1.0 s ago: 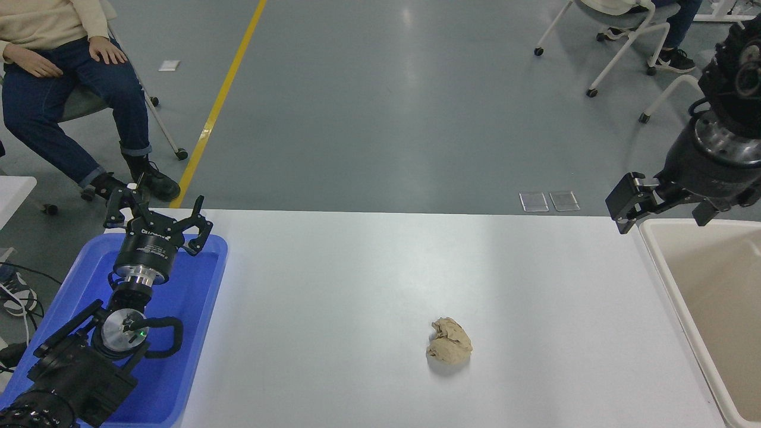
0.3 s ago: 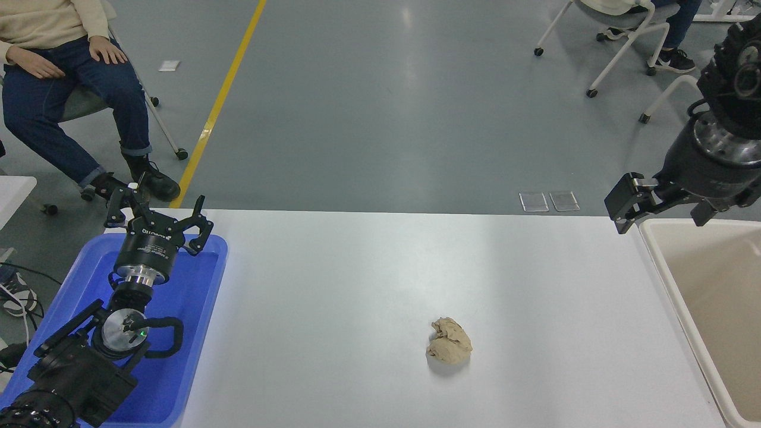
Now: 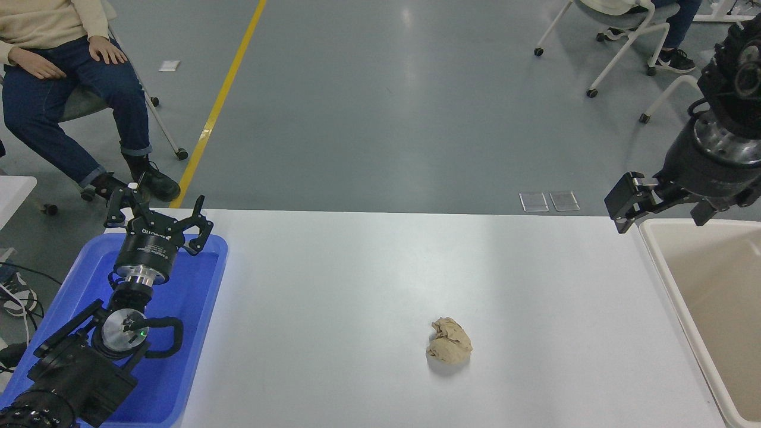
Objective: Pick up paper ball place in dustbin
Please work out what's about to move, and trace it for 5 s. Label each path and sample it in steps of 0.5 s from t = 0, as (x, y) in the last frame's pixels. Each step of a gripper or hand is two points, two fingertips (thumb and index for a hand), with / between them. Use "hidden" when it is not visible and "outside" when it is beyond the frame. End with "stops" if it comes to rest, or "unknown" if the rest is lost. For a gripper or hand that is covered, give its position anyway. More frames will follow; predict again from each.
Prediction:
crumpled brown paper ball: (449, 342) (449, 342) (449, 342) (449, 342) (449, 342) (449, 342) (449, 342) (449, 342) (454, 340) (455, 345) (480, 334)
grey wheeled chair: (81, 101) (81, 101) (79, 101) (78, 101) (79, 105) (80, 107) (85, 112) (94, 118) (139, 114) (211, 114) (273, 116)
human hand on the left: (55, 65)/(65, 75) (56, 65)/(67, 75) (24, 79)/(27, 91) (6, 92)/(9, 100) (12, 96)/(10, 103) (13, 101)/(10, 109) (20, 124)/(13, 138) (44, 148)/(37, 164) (52, 150)/(44, 162) (99, 137)/(91, 146) (162, 133)/(153, 141)
human hand on the right: (96, 59)/(107, 63) (97, 59)/(108, 63) (97, 42)/(107, 52) (92, 43)/(96, 51) outside (71, 101)/(76, 112) (70, 103)/(74, 113) (79, 126)/(85, 134) (86, 138)/(92, 145) (142, 133)/(143, 145) (222, 127)/(221, 144)
robot's right gripper: (621, 223)/(693, 216) (618, 225)/(689, 218) (574, 239)/(638, 232) (508, 245)/(562, 238) (446, 302)/(491, 285) (431, 316)/(471, 294) (426, 335)/(466, 315) (432, 341)/(472, 323) (440, 340)/(468, 329) (453, 342)/(453, 342) (463, 339)/(463, 339)

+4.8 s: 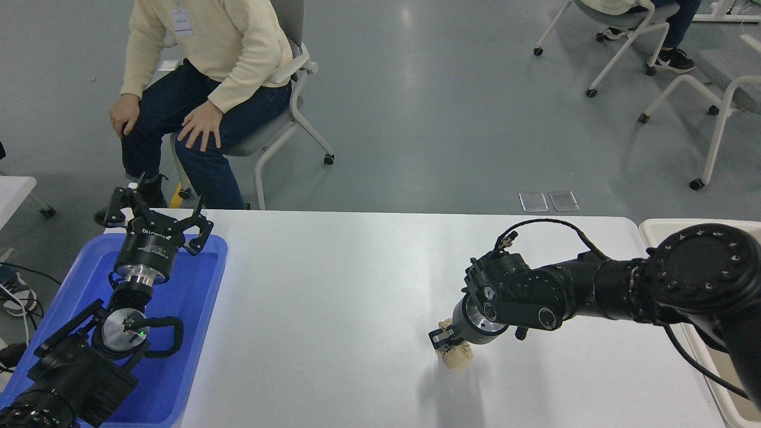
crumpled brown paper ball: (454, 345) (509, 322) (595, 221) (620, 171) (662, 136) hidden hidden hidden hidden (757, 300) hidden
grey wheeled chair: (247, 114) (303, 119) (385, 125) (425, 135) (467, 145) (513, 158) (605, 160) (624, 178) (619, 184) stops
human hand on the left: (128, 130)/(120, 138) (201, 137)/(191, 144) (288, 131)/(275, 139) (330, 148)/(318, 155) (370, 166)/(358, 171) (399, 170)/(387, 175) (434, 157)/(421, 161) (474, 151)/(461, 155) (496, 152)/(485, 158) (499, 155)/(489, 162) (499, 157)/(490, 164)
human hand on the right: (182, 128)/(178, 141) (268, 126)/(270, 146) (348, 132)/(351, 152) (385, 147)/(384, 168) (420, 164)/(413, 184) (434, 175)/(423, 195) (461, 173)/(450, 189) (524, 183)/(511, 197) (568, 197)/(555, 213) stops
robot's right gripper: (452, 340)/(452, 340) (510, 308)/(510, 308) (589, 216)/(589, 216) (602, 124)/(602, 124) (663, 122)/(663, 122) outside outside outside outside outside outside

